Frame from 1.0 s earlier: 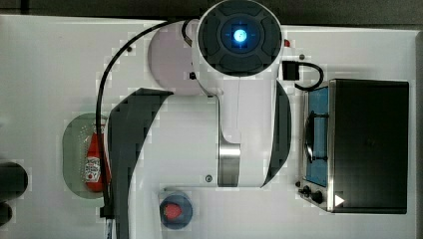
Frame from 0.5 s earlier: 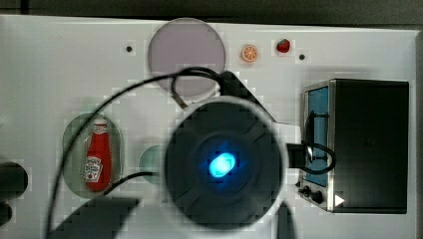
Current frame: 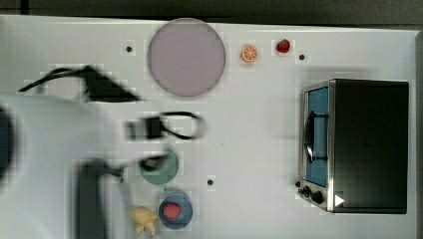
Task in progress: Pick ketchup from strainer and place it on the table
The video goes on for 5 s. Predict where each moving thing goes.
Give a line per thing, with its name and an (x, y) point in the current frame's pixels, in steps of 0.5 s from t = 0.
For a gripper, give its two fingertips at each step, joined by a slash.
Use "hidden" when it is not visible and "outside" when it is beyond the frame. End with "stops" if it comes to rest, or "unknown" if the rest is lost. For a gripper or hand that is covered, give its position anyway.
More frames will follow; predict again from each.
red ketchup bottle: hidden (98, 157) (98, 157) (98, 157) (98, 157) (98, 157) (97, 152) (81, 144) (59, 137) (121, 112) (200, 84)
gripper: (153, 149)/(113, 122) (79, 182)/(41, 173) (65, 181)/(29, 177) (97, 175)/(65, 175) (101, 172)/(71, 173) (109, 172)/(82, 172) (106, 167)/(87, 167) (99, 163)/(79, 161) (63, 161)/(38, 154) (90, 133)/(64, 124) (186, 103)/(164, 92)

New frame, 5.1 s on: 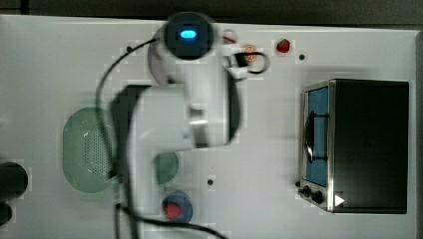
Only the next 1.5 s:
red ketchup bottle: (219, 77) (264, 84) (244, 114) (229, 130)
gripper: (210, 103)/(188, 91) (258, 108)/(238, 96) (238, 135)/(219, 125) (233, 143)/(209, 132)

